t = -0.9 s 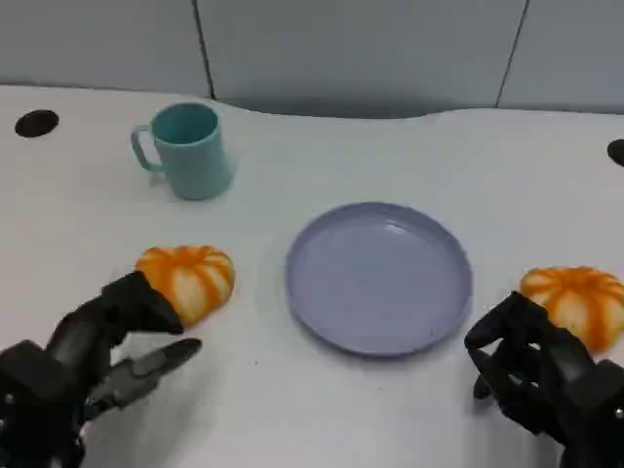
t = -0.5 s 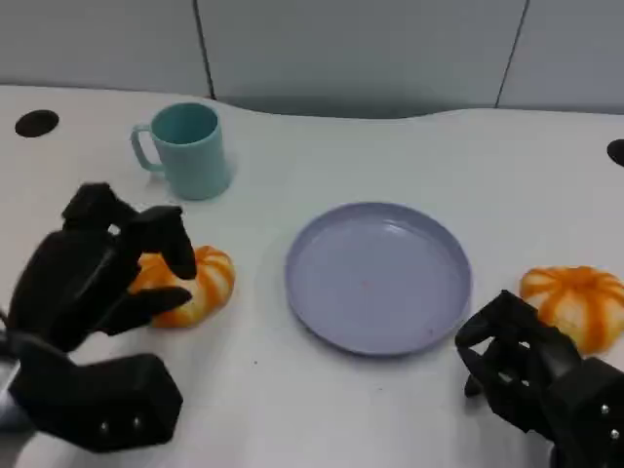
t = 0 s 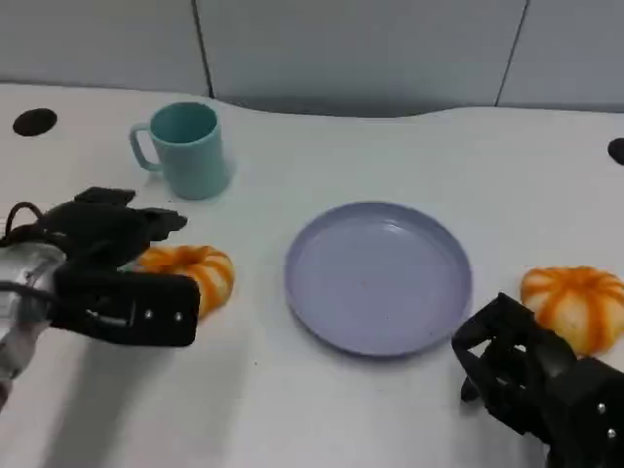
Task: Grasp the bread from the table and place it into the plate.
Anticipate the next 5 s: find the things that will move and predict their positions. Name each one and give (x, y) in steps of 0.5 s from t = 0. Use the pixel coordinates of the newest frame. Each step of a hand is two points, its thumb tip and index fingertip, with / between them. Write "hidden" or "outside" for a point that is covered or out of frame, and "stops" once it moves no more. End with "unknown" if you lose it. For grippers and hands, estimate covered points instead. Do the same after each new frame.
orange striped bread roll: (184, 286) (187, 285) (190, 287) (219, 232) (249, 177) (348, 177) (362, 247) (358, 288) stops
left robot hand: (179, 309)/(184, 221) (195, 338)/(200, 253) (192, 325)/(205, 248) (232, 274)/(226, 199) (272, 224)/(248, 151) (358, 232)/(350, 156) (354, 290)/(371, 235) (335, 308)/(391, 214) (291, 311)/(325, 239) (246, 314)/(258, 263) (202, 317)/(192, 287)
right robot hand: (457, 351)/(454, 342) (460, 357)/(457, 348) (463, 358)/(460, 349) (461, 358)/(459, 349) (460, 358)/(458, 349) (456, 360)/(454, 351) (450, 362)/(448, 353) stops

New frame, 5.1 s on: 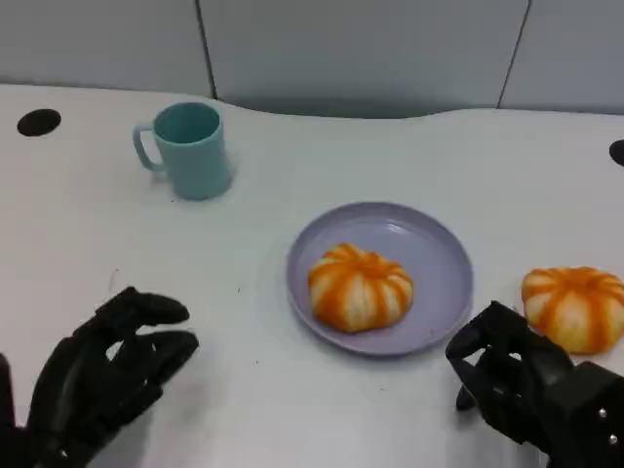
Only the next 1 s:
left robot hand: (196, 341)/(186, 314) (216, 377)/(196, 358) (216, 365)/(196, 349)
right robot hand: (452, 362)/(449, 353) (471, 356)/(468, 348) (477, 356)/(472, 347)

